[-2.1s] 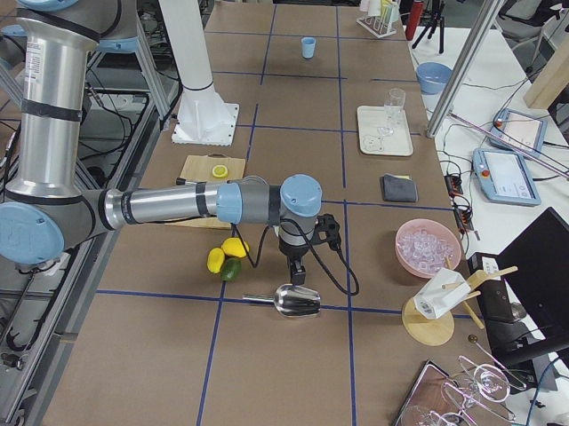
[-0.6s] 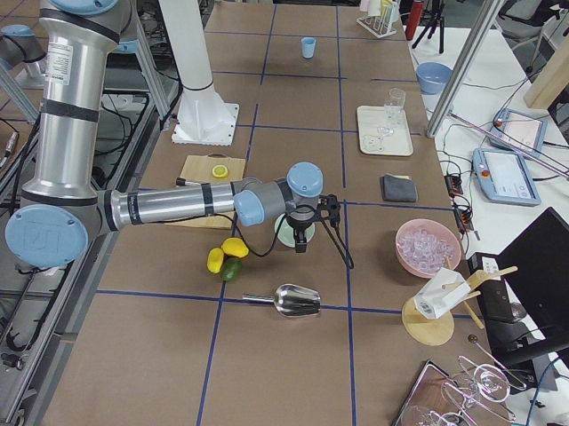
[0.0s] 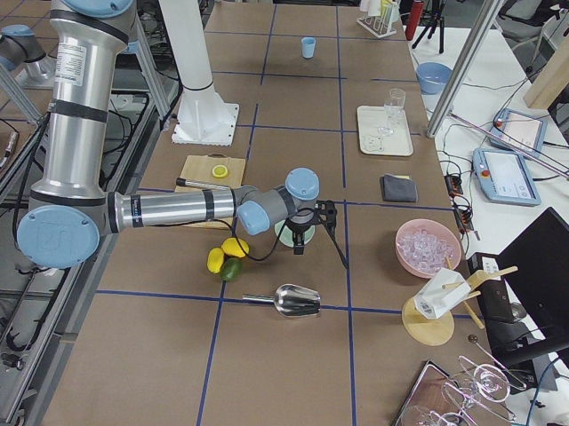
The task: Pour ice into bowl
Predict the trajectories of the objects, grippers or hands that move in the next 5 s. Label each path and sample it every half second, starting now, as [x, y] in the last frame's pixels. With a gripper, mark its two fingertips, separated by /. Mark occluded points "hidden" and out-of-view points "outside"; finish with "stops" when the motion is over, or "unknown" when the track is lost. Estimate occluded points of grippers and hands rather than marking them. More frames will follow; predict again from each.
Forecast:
pale green bowl: [294, 230] [295, 229] [295, 228] [298, 207] [305, 163] [309, 129] [309, 121] [309, 113] stops
robot's left gripper: outside outside outside outside outside outside outside outside [326, 1]/[320, 5] [319, 8]/[315, 11] [312, 19]/[311, 23]
robot's right gripper: [296, 226]/[297, 250] [296, 234]/[297, 254] [294, 240]/[295, 247] [301, 219]/[301, 220] [308, 172]/[308, 173] [304, 126]/[303, 127] [302, 114]/[301, 114] [299, 115]/[298, 116] [310, 98]/[299, 112] [315, 97]/[302, 114] [319, 110]/[306, 128]

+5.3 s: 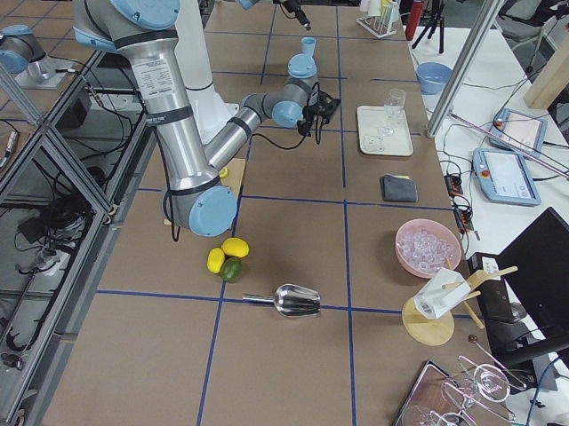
robot's left gripper: [309, 23]/[310, 28] [303, 28]/[303, 35] [301, 29]/[300, 37] [301, 36]/[300, 44] [302, 43]/[301, 52] [305, 43]/[304, 53] [309, 43]/[310, 52] [311, 43]/[312, 53] [312, 45]/[313, 54] [319, 44]/[317, 51] [327, 50]/[323, 58]

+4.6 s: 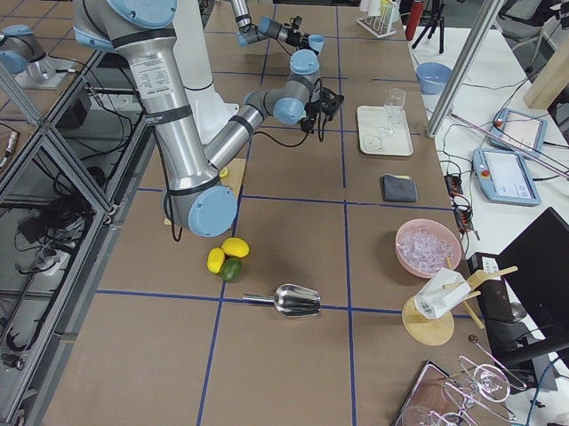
light blue cup: [315, 44] [319, 52] [323, 59] [319, 69] hidden hidden hidden hidden hidden hidden hidden
robot's left gripper: [321, 45]/[319, 52] [329, 51]/[324, 60] [328, 60]/[323, 71] [326, 68]/[320, 81] [326, 74]/[319, 86] [325, 77]/[318, 83] [323, 81]/[317, 84] [321, 82]/[314, 85] [322, 73]/[315, 81] [323, 66]/[316, 80] [321, 65]/[319, 77]

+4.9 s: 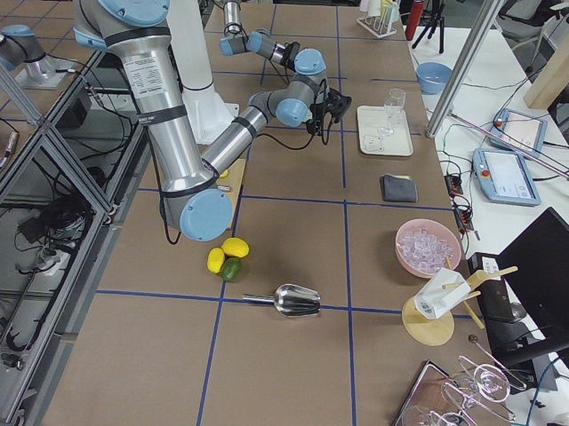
robot's left gripper: [322, 65]/[318, 78] [320, 64]/[318, 74] [315, 54]/[315, 62] [313, 36]/[314, 44] [312, 38]/[312, 44] [312, 44]/[312, 50] [312, 45]/[312, 52] [311, 46]/[311, 53] [309, 46]/[308, 55] [304, 46]/[302, 55] [300, 47]/[298, 55]

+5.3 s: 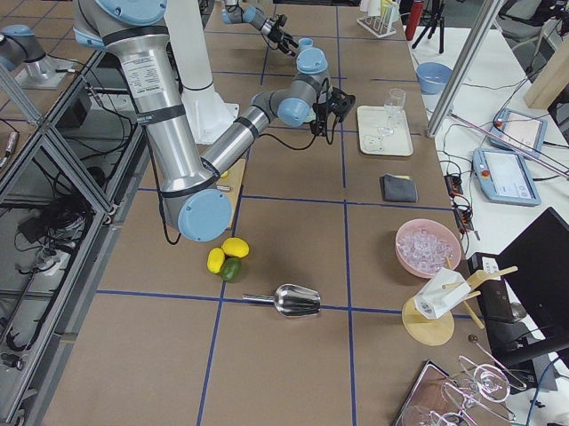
pale green bowl: [309, 111] [309, 111] [309, 111] [309, 111] [309, 111] [309, 111] [309, 111] [308, 111] [308, 111] [308, 113] [312, 137]
robot's left gripper: [297, 45]/[294, 53] [291, 35]/[287, 43] [286, 24]/[280, 31] [284, 19]/[275, 25] [294, 22]/[284, 29] [310, 22]/[302, 30] [328, 11]/[322, 19] [333, 5]/[329, 13] stops
robot's right gripper: [336, 115]/[323, 134] [335, 113]/[322, 133] [335, 115]/[322, 134] [334, 117]/[322, 136] [331, 112]/[320, 131] [328, 106]/[318, 125] [322, 101]/[313, 118] [313, 103]/[305, 118] [305, 111]/[300, 125] [307, 121]/[307, 123] [313, 132]/[312, 133]

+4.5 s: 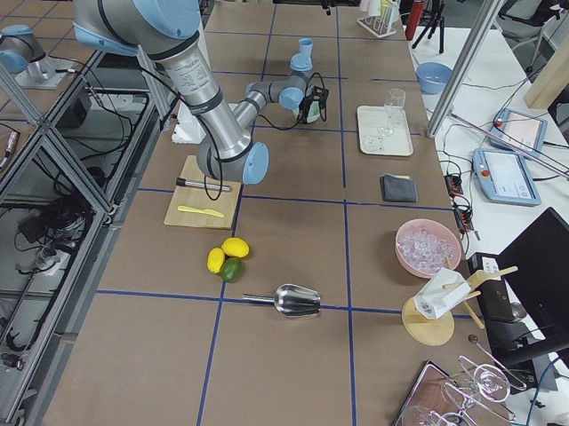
pale green bowl: [308, 111] [312, 135] [310, 170] [299, 214] [299, 215] [303, 214] [302, 218] [301, 221] stops
robot's left gripper: [333, 5]/[329, 13] [333, 5]/[329, 13] [333, 5]/[329, 13] [332, 5]/[328, 13] [333, 4]/[328, 12] [333, 3]/[329, 11] [333, 2]/[329, 11] [334, 1]/[329, 9] outside outside outside
robot's right gripper: [306, 120]/[305, 123] [313, 130]/[313, 131] [308, 183]/[308, 184] [296, 231]/[296, 232] [298, 228]/[298, 229] [302, 226]/[301, 227] [303, 221]/[303, 228] [320, 216]/[319, 239] [330, 240]/[331, 269] stops

